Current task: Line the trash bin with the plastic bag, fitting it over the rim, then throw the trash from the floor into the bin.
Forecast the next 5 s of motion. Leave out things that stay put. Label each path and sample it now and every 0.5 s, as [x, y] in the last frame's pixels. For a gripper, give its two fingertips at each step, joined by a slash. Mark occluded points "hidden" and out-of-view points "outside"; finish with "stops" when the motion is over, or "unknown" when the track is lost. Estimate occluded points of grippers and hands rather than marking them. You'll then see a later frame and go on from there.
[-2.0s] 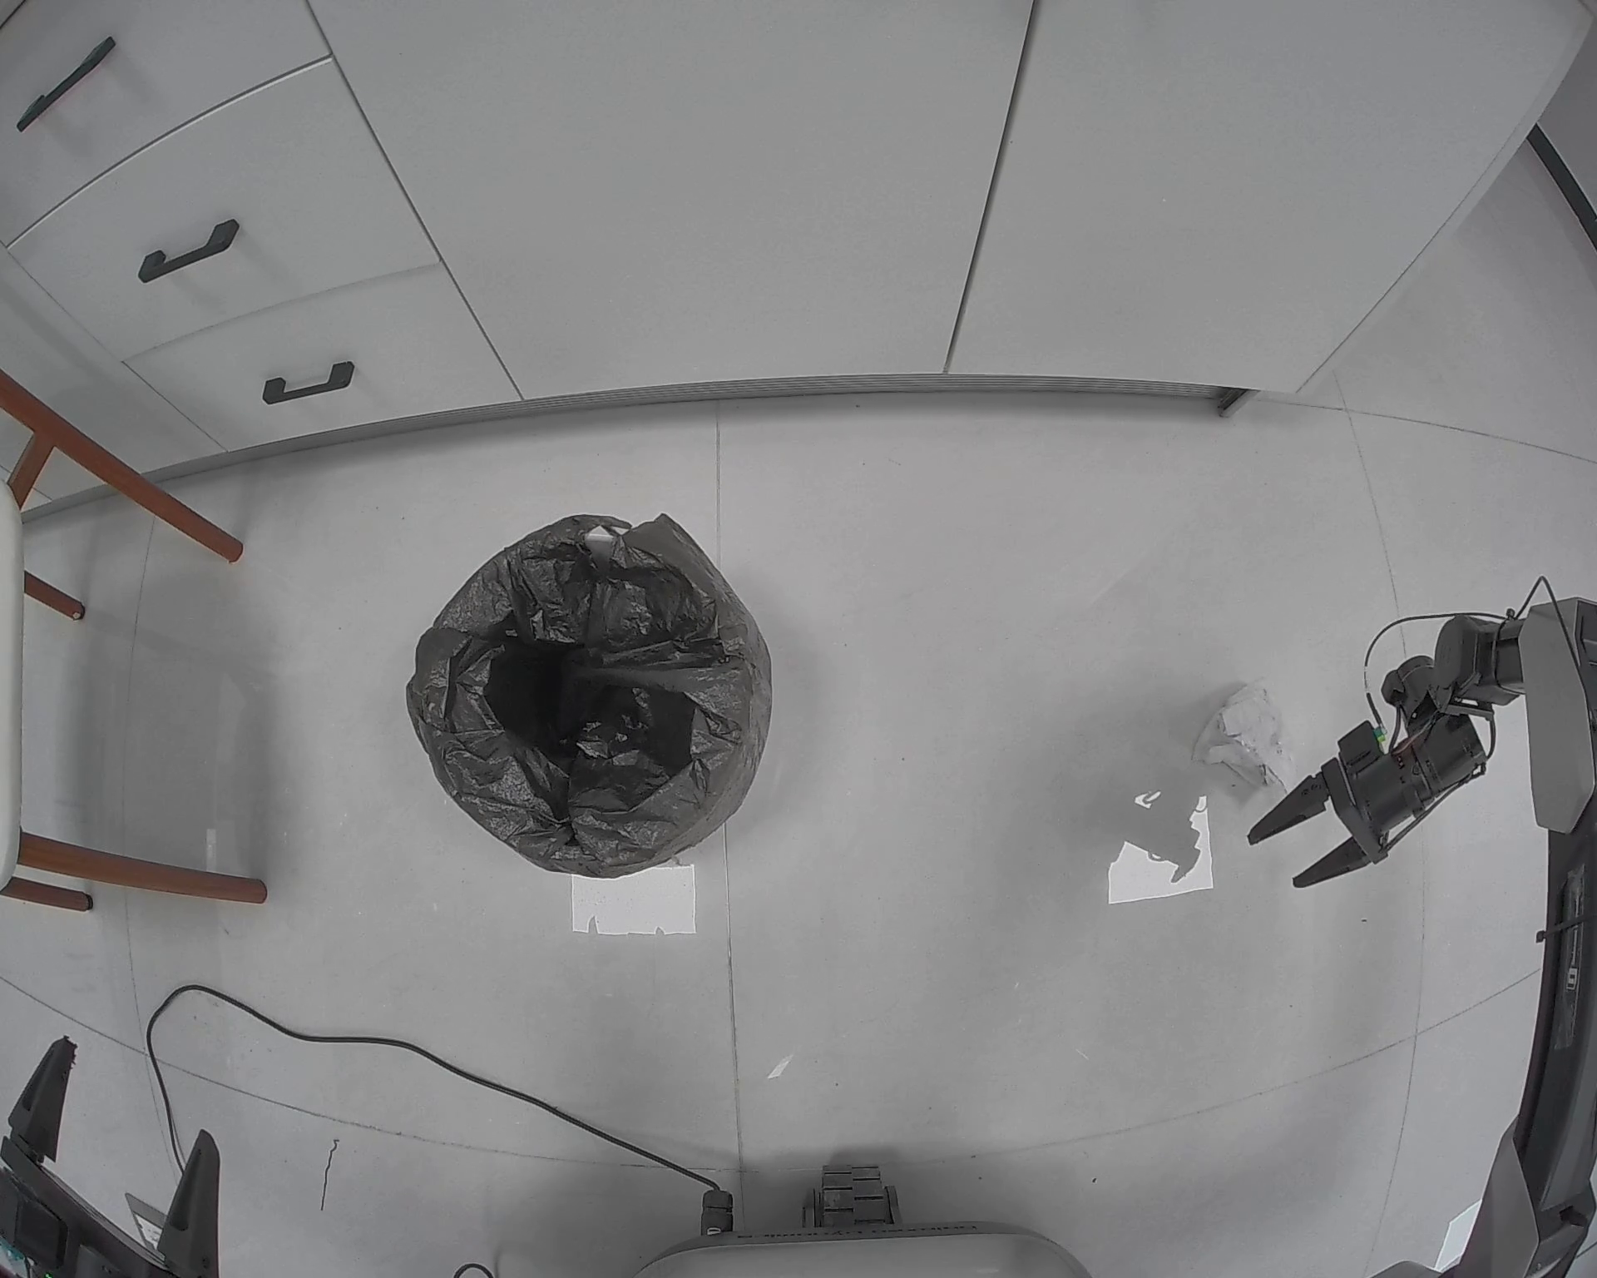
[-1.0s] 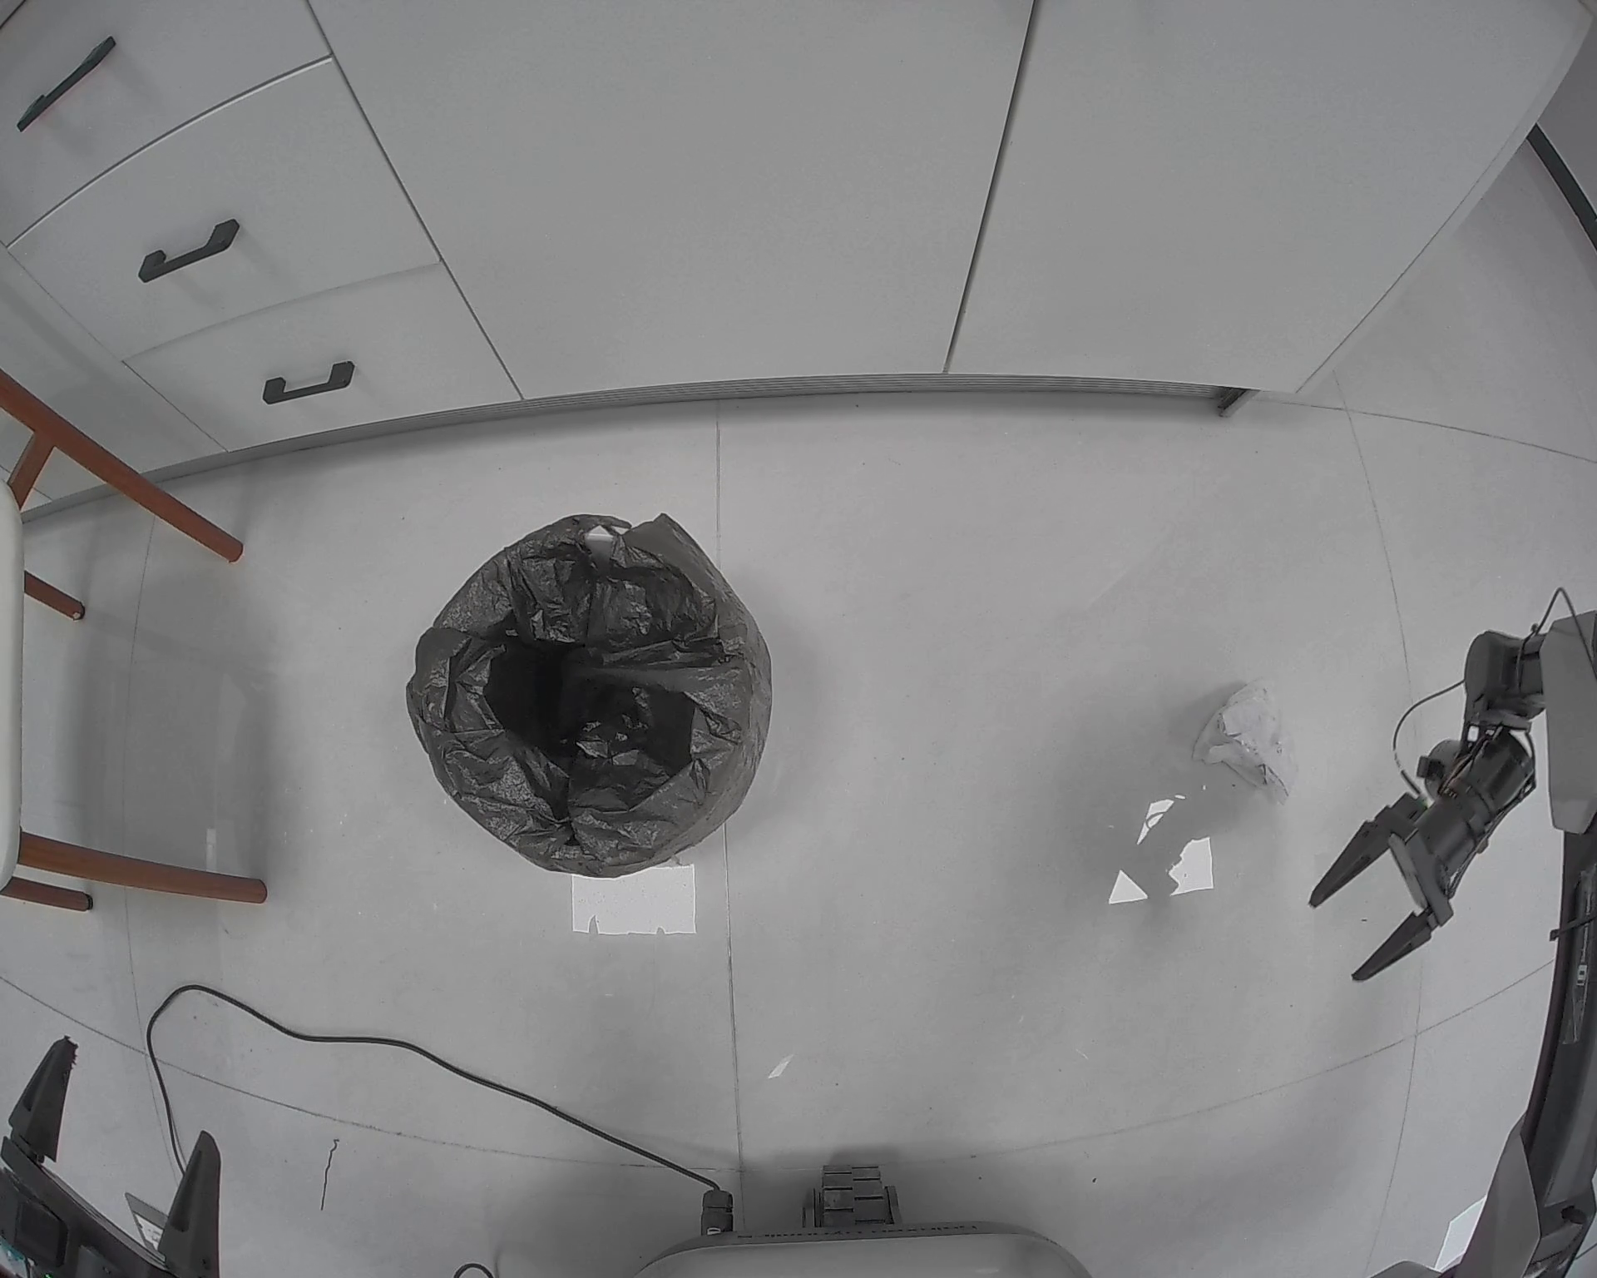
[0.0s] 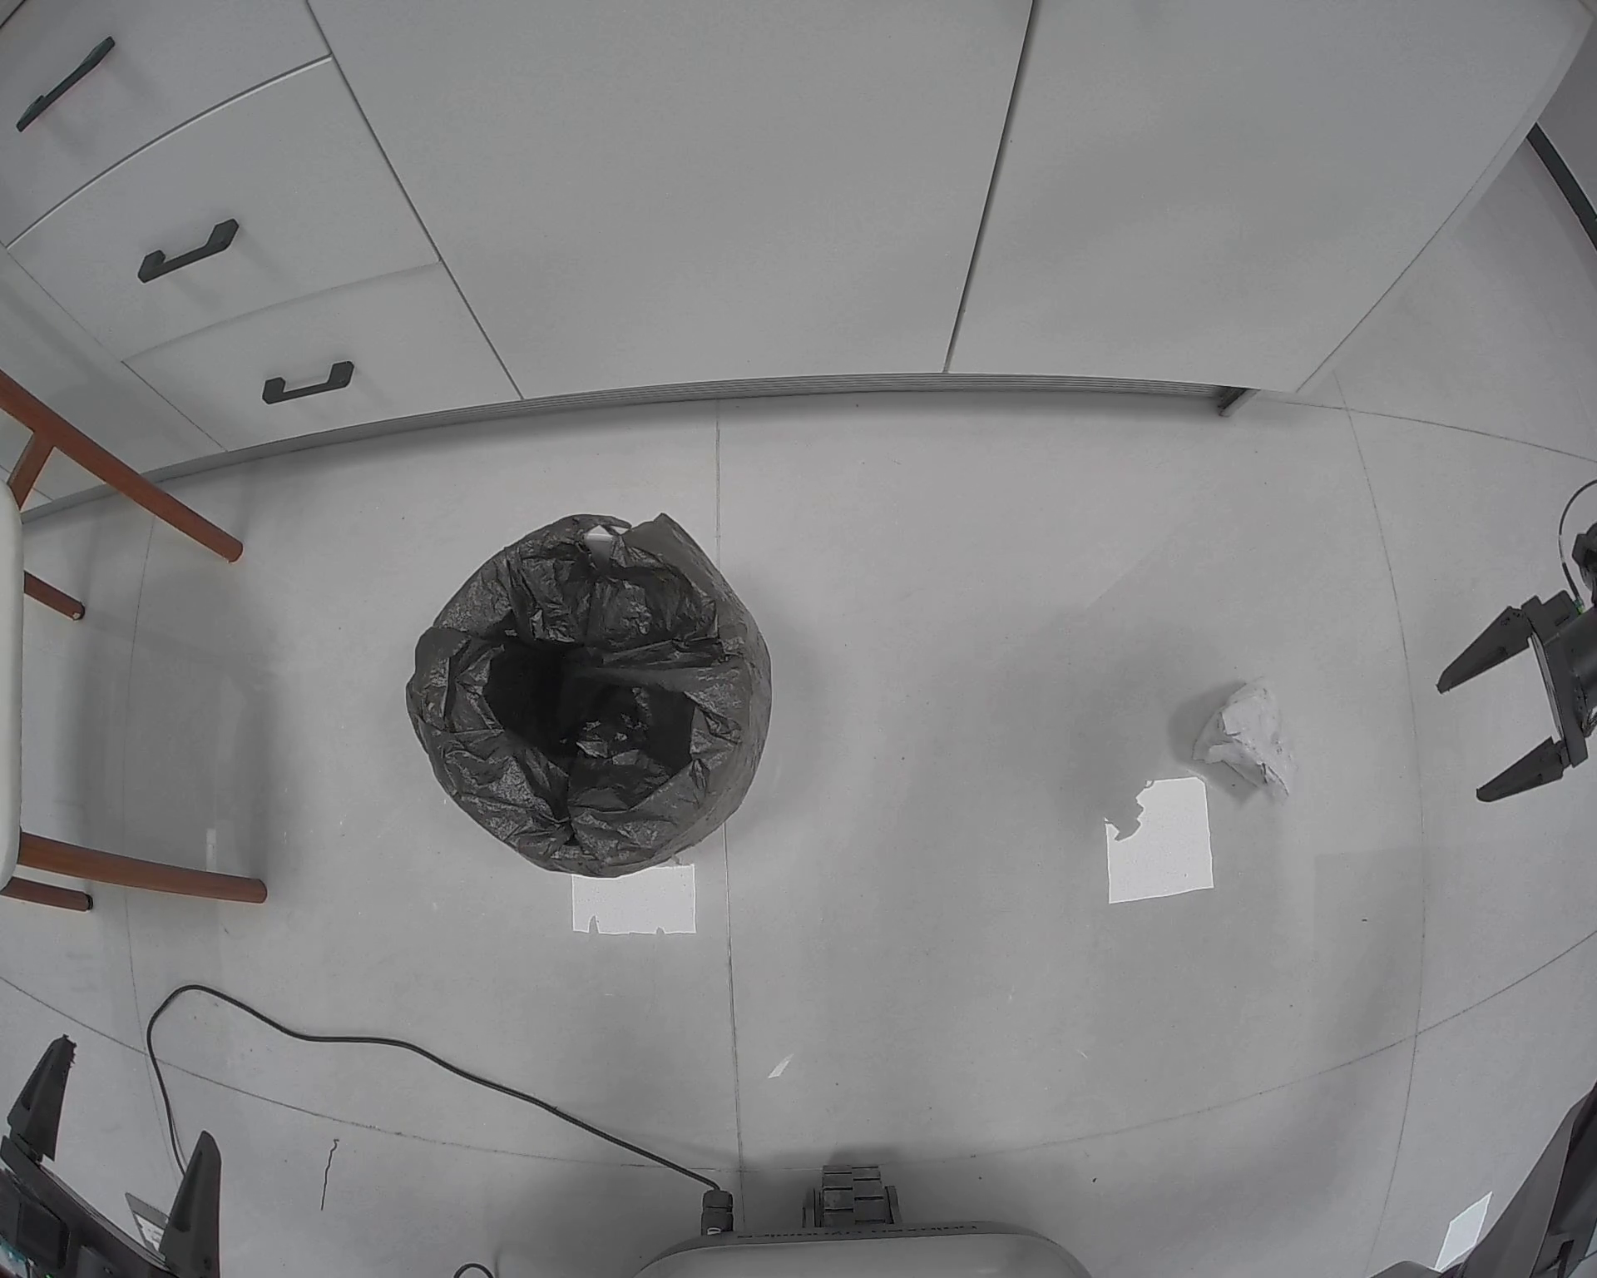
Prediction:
crumpled white paper: [1243, 739] [1243, 739] [1243, 739] [1243, 739] [1243, 739] [1245, 746] [1243, 734] [1240, 719] [1236, 669] stops
robot's right gripper: [1446, 680]/[1479, 786] [1453, 589]/[1489, 654] [1412, 603]/[1460, 624] [1392, 663]/[1454, 648] [1337, 791]/[1400, 775] [1327, 806]/[1388, 792] [1301, 792]/[1362, 779] [1284, 794]/[1345, 782] [1284, 733]/[1342, 732] [1263, 701]/[1320, 705] [1259, 669]/[1315, 675]

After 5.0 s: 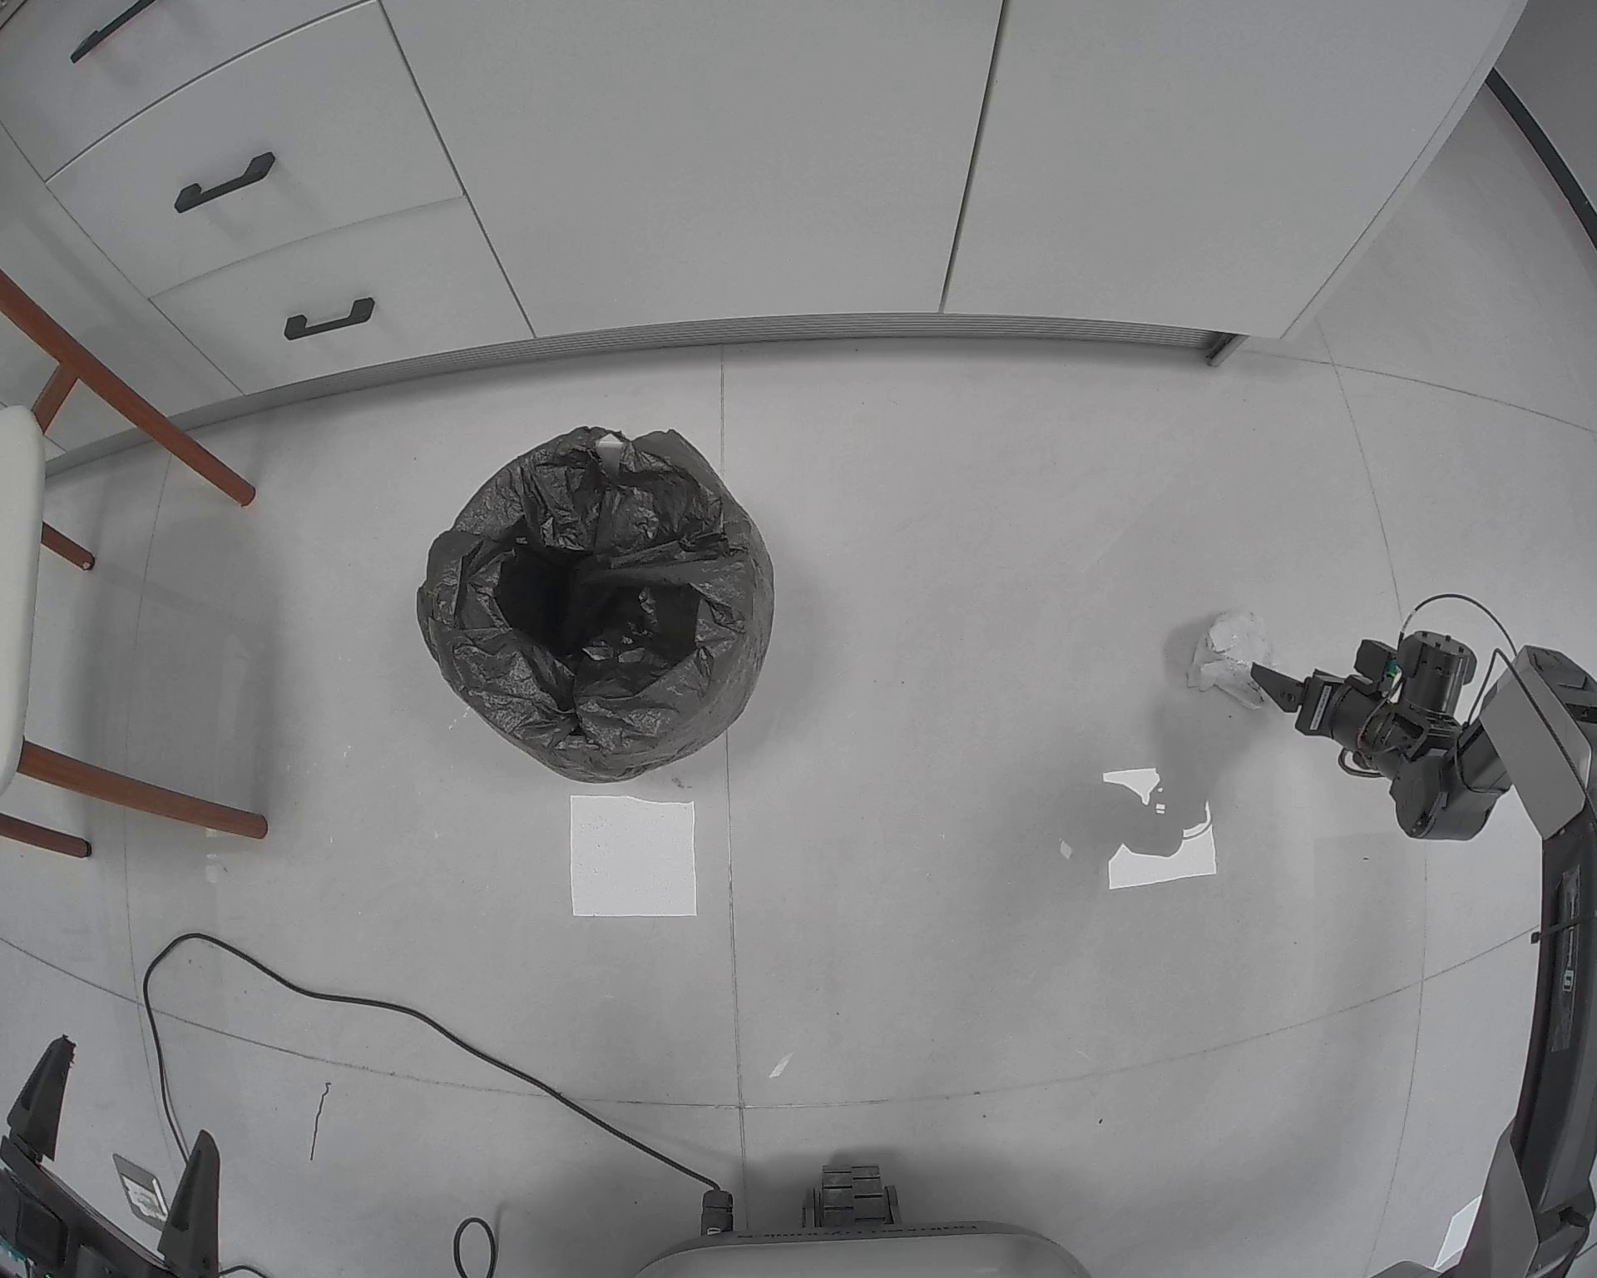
crumpled white paper: [1235, 659] [1235, 659] [1223, 664] [1219, 659] [1231, 572] [1204, 472] [1149, 397] [1092, 357] [1009, 368] [905, 427] [802, 591]
robot's right gripper: [1259, 669]/[1315, 675] [1223, 652]/[1279, 656] [1214, 665]/[1250, 666] [1221, 668]/[1225, 668] [1249, 579]/[1253, 579] [1222, 411]/[1226, 412] [1169, 363]/[1174, 363] [1105, 345]/[1111, 346] [1023, 349]/[1030, 349] [911, 354]/[919, 354] [803, 395]/[910, 386]

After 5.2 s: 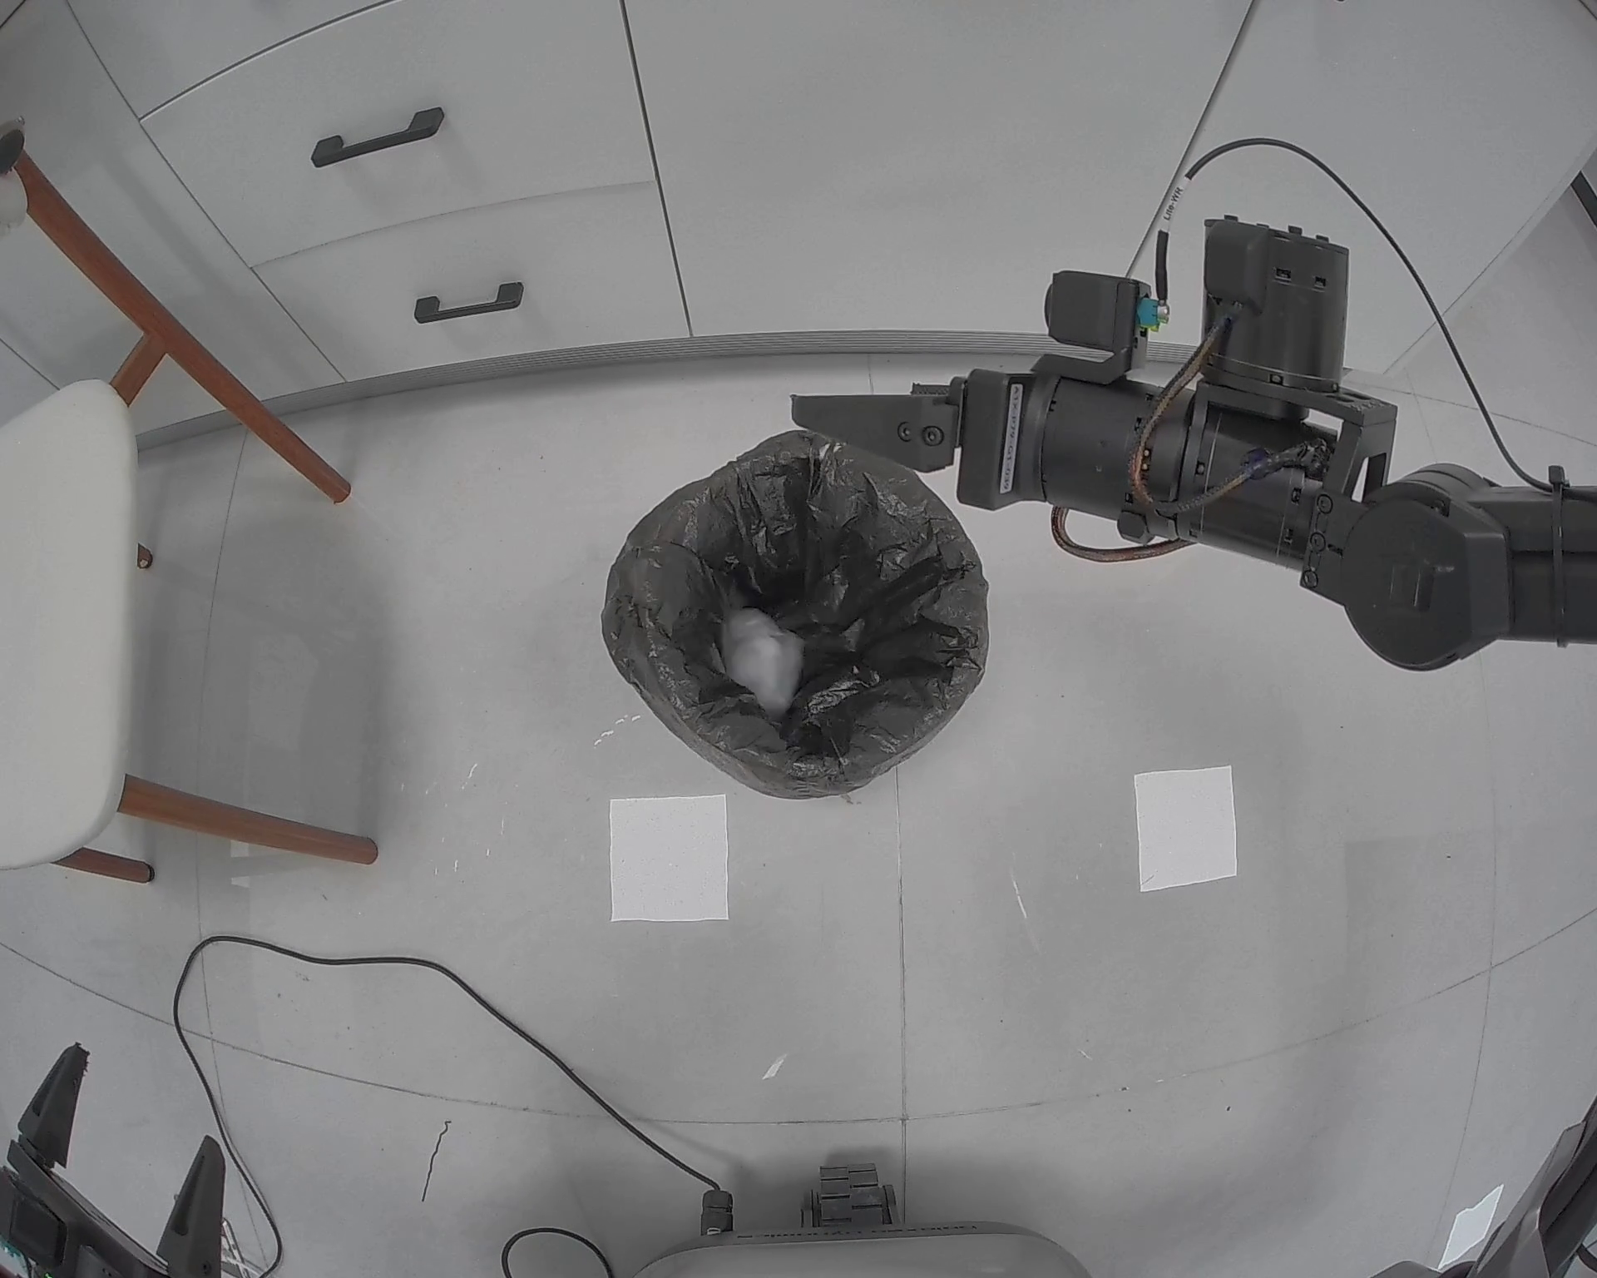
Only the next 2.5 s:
robot's right gripper: [802, 399]/[911, 389] [812, 395]/[920, 387] [1175, 405]/[1264, 407] [1553, 569]/outside [1522, 1074]/[1585, 976] [1451, 1151]/[1546, 1041]

